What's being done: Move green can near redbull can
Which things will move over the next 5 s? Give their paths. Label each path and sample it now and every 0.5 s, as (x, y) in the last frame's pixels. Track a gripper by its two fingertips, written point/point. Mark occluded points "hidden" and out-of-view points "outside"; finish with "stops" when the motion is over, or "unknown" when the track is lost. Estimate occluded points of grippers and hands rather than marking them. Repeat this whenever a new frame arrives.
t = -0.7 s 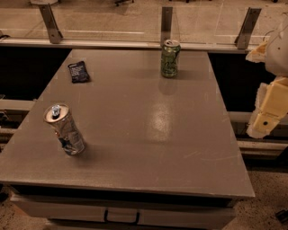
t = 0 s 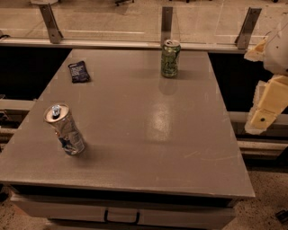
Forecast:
green soda can: (170, 59) (170, 59) (170, 59) (170, 59) (170, 59) (171, 57) (172, 55) (169, 54) (162, 57) (146, 64) (138, 67)
robot gripper with yellow fingers: (251, 129)/(246, 56) (228, 109)/(232, 49) (206, 89)/(219, 42) (185, 81)/(198, 44) (164, 73)/(176, 47) (164, 66)/(173, 48) (164, 59)/(170, 49) (161, 59)/(166, 48) (155, 62)/(161, 50) (138, 69)/(145, 56) (131, 73)/(138, 59)

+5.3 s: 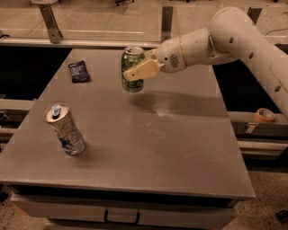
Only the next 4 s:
green soda can: (133, 70) (116, 80) (105, 90) (97, 99) (95, 106) (93, 112) stops
robot gripper with yellow fingers: (126, 76)/(133, 62) (110, 87)/(116, 71) (99, 99)/(106, 81) (92, 109)/(98, 89) (90, 116)/(95, 94) (92, 124)/(94, 95) (105, 124)/(104, 84) (127, 106)/(130, 60) (161, 64)/(177, 13)

